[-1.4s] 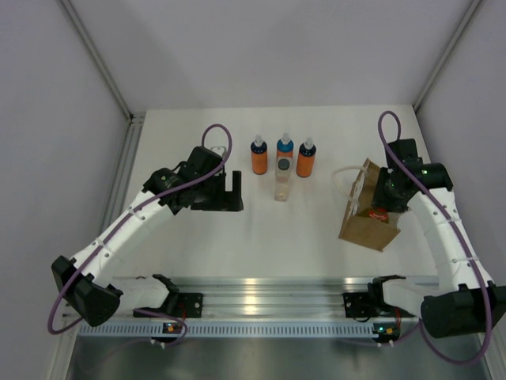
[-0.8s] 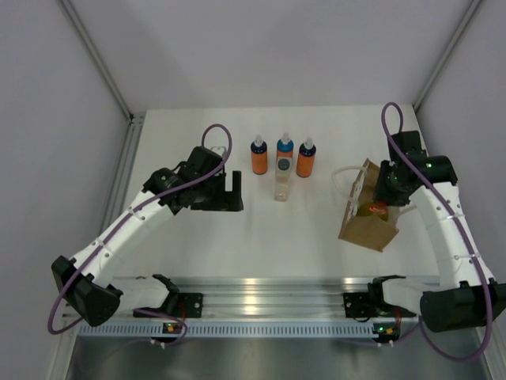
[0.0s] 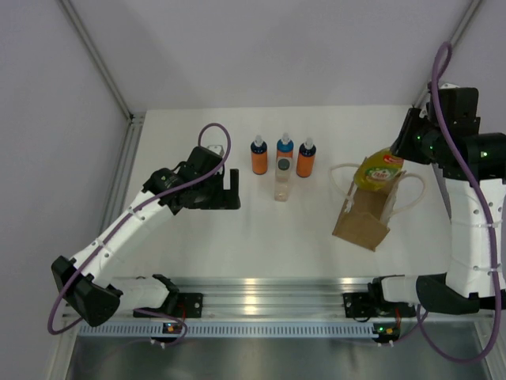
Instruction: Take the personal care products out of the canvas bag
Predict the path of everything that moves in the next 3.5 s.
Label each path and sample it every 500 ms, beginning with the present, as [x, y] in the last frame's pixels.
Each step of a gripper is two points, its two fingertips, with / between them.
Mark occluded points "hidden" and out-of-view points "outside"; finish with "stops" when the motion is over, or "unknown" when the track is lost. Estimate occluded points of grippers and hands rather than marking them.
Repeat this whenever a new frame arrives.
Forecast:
yellow dish soap bottle with red cap: [379, 169] [351, 176] [304, 205] [288, 207] [283, 203] stops
robot's left gripper: [212, 204]/[240, 204] [211, 204]/[240, 204] [212, 204]/[240, 202] [212, 201]/[241, 199] [206, 202]/[235, 200] [165, 184]/[196, 177] [139, 186]/[170, 173] [144, 202]/[175, 190]
robot's right gripper: [395, 148]/[403, 150] [371, 150]/[379, 152] [315, 182]/[322, 181] [289, 189]/[295, 187] [277, 186]/[293, 183] [290, 161]/[322, 157] [376, 165]/[414, 171] [386, 182]/[424, 187]

